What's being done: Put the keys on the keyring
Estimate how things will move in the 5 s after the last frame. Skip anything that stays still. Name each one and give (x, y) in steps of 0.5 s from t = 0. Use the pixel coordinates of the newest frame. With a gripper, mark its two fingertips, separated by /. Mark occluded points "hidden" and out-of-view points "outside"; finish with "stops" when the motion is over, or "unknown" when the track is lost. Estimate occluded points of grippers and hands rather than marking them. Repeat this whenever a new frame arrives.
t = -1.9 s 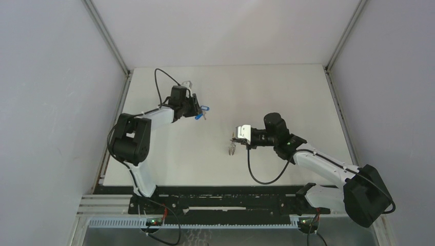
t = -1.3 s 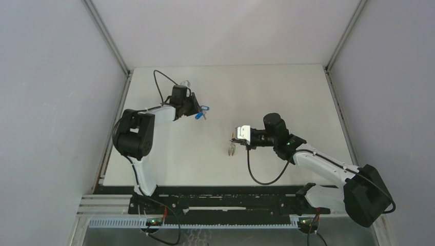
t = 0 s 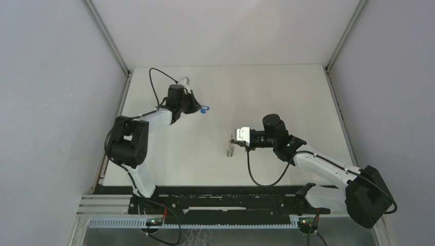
key with solid blue tag: (203, 111) (205, 135) (203, 152) stops
robot's left gripper: (201, 107)/(201, 107) (205, 131)/(205, 131) (201, 146)/(201, 146) (202, 151)/(202, 151) (207, 146)/(207, 146) (204, 143)/(208, 145) (202, 141)/(206, 143) (204, 144)/(207, 145) (204, 146)/(207, 147) (205, 145)/(207, 145) (198, 153)/(204, 154)

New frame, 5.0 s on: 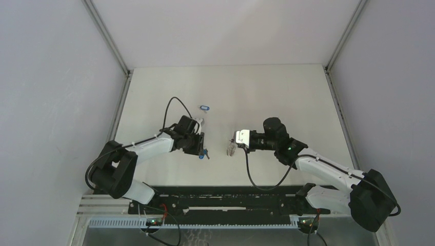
key with solid blue tag: (203, 154) (216, 153) (215, 152) (215, 152) (214, 151) (212, 151) (210, 149) (210, 149) (210, 149) (210, 148) (206, 146)
robot's left gripper: (198, 153)/(203, 154) (213, 153)/(218, 154) (207, 148)/(213, 149) (210, 142)/(216, 144) (210, 145)/(215, 149) (210, 145)/(212, 146) (204, 143)/(204, 143) (201, 141)/(206, 142) (206, 143)/(211, 144) (207, 144)/(209, 145) (203, 145)/(203, 145)

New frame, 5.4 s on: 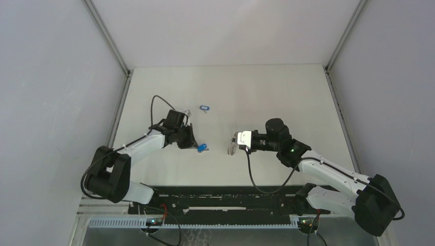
key with solid blue tag: (202, 147) (200, 151) (201, 149) (203, 148) (203, 147) (203, 147) hidden hidden hidden (212, 142) (212, 142)
robot's left gripper: (198, 147)/(198, 147) (195, 153)/(195, 153) (196, 152)/(198, 148) (186, 147)/(194, 141) (192, 143)/(198, 148) (197, 140)/(200, 147) (200, 146)/(201, 152) (204, 145)/(204, 146) (210, 140)/(213, 142) stops

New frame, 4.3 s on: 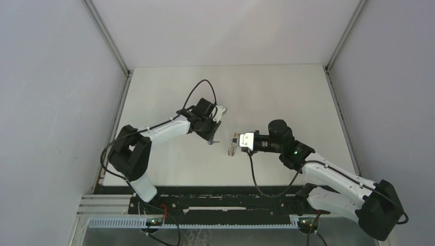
metal keyring with yellow clasp: (232, 145) (232, 145) (232, 145) (232, 145) (232, 145) (232, 145) (232, 146) (230, 146) (228, 146) (226, 147) (224, 148)
robot's left gripper: (209, 136)/(212, 139) (209, 139)/(212, 142) (209, 140)/(211, 142) (209, 141)/(210, 142) (208, 142)/(209, 144) (207, 143)/(208, 143) (205, 143)/(205, 143) (204, 130)/(204, 130) (207, 134)/(207, 134) (211, 139)/(211, 139) (215, 146)/(215, 146)
robot's right gripper: (232, 140)/(232, 140) (232, 140)/(232, 140) (232, 140)/(232, 140) (232, 140)/(232, 140) (232, 140)/(232, 140) (232, 140)/(232, 140) (232, 140)/(232, 140) (232, 140)/(232, 140) (229, 140)/(229, 140) (226, 141)/(226, 140) (223, 144)/(223, 143)

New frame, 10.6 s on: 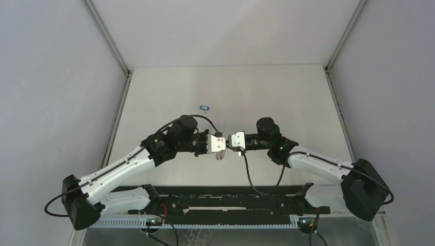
metal keyring with yellow clasp: (220, 149) (224, 149) (225, 149) (225, 148) stops
robot's left gripper: (217, 145)/(217, 145) (219, 144)/(219, 144) (219, 144)/(219, 144) (218, 143)/(218, 143) (217, 141)/(217, 141) (220, 139)/(220, 139) (223, 140)/(223, 140) (223, 139)/(223, 139) (223, 142)/(223, 142) stops
robot's right gripper: (219, 145)/(219, 145) (221, 143)/(221, 143) (223, 141)/(223, 141) (223, 137)/(223, 137) (225, 140)/(225, 140) (229, 135)/(229, 135) (228, 135)/(228, 135) (228, 136)/(228, 136) (228, 137)/(228, 137) stops

